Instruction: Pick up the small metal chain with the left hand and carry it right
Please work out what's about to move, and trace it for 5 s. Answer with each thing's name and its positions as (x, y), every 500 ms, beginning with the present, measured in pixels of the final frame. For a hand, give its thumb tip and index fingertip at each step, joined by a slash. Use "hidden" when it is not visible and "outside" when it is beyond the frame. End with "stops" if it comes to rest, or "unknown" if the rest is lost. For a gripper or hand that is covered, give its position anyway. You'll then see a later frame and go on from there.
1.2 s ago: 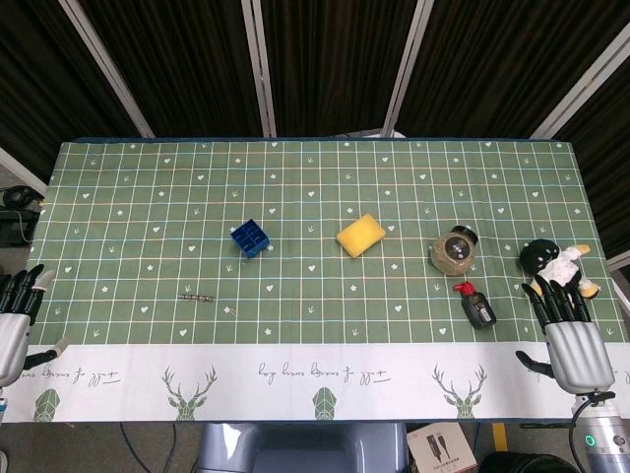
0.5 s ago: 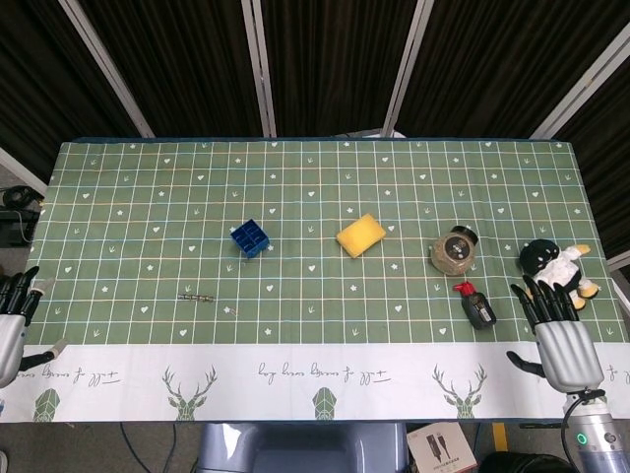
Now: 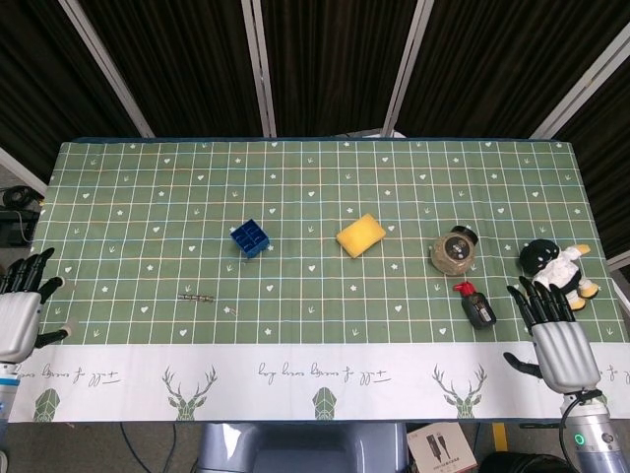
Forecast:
small metal chain: (196, 298) (196, 298) (196, 298) (196, 298) (196, 298) (198, 297) (200, 292) (204, 280) (205, 281) (205, 291) (208, 293)
left robot hand: (72, 327)/(72, 286) (124, 301)/(123, 280) (150, 301)/(152, 283) (172, 299)/(175, 285) (181, 299)/(184, 289) (183, 300)/(187, 291) (185, 296)/(188, 287) (189, 284)/(193, 274) (197, 286)/(204, 278) (208, 300)/(218, 296) (210, 302)/(220, 297)

